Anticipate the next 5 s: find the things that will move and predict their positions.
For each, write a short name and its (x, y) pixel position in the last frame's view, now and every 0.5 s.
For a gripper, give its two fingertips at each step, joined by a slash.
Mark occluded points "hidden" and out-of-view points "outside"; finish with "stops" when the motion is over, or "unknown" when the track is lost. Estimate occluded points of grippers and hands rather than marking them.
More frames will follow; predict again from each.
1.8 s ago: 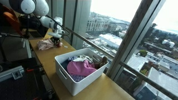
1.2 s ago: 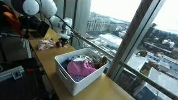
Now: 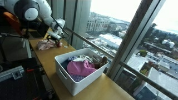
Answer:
light pink cloth: (46, 44) (45, 45) (49, 46) (53, 48) (61, 51) (69, 49) (77, 43) (86, 38) (94, 47) (93, 52) (88, 57)
red and green plush radish: (58, 44) (58, 44) (60, 45) (62, 46) (65, 47) (67, 48) stops
gripper: (55, 45)/(48, 42) (52, 46)/(48, 44) (52, 47)/(52, 46) (60, 50)/(59, 50) (74, 53)/(74, 53) (76, 47)/(76, 47) (79, 35)/(79, 35) (97, 21)/(96, 20) (108, 23)/(108, 23) (102, 30)/(101, 30) (94, 40)/(91, 39)

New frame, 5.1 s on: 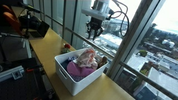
red and green plush radish: (66, 48) (66, 48) (66, 48) (66, 48) (66, 48) (66, 48) (66, 48) (66, 49) (68, 50) (73, 48) (80, 41)
gripper: (93, 40)/(90, 39) (94, 34)/(85, 31) (83, 29)/(74, 26) (73, 31)/(65, 29) (74, 38)/(66, 37) (73, 45)/(65, 44) (71, 49)/(63, 49) (70, 53)/(63, 53) (70, 54)/(66, 54) (73, 48)/(72, 48) (80, 38)/(79, 38)

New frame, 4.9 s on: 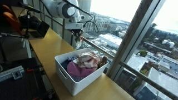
light pink cloth: (88, 60) (88, 60) (88, 61) (86, 63) (85, 64) (83, 65) (84, 64) stops
red and green plush radish: (79, 41) (87, 38) (93, 49) (92, 54) (90, 58) (89, 61) (93, 61) (96, 61) stops
gripper: (79, 39)/(78, 39) (88, 34)/(87, 34) (94, 47)/(92, 47) (92, 56)/(91, 56) (90, 60)/(88, 60) (88, 62)/(86, 62) (91, 62)/(84, 60) (96, 50)/(85, 49) (88, 41)/(77, 39) (72, 32)/(62, 28) (68, 26)/(57, 22)

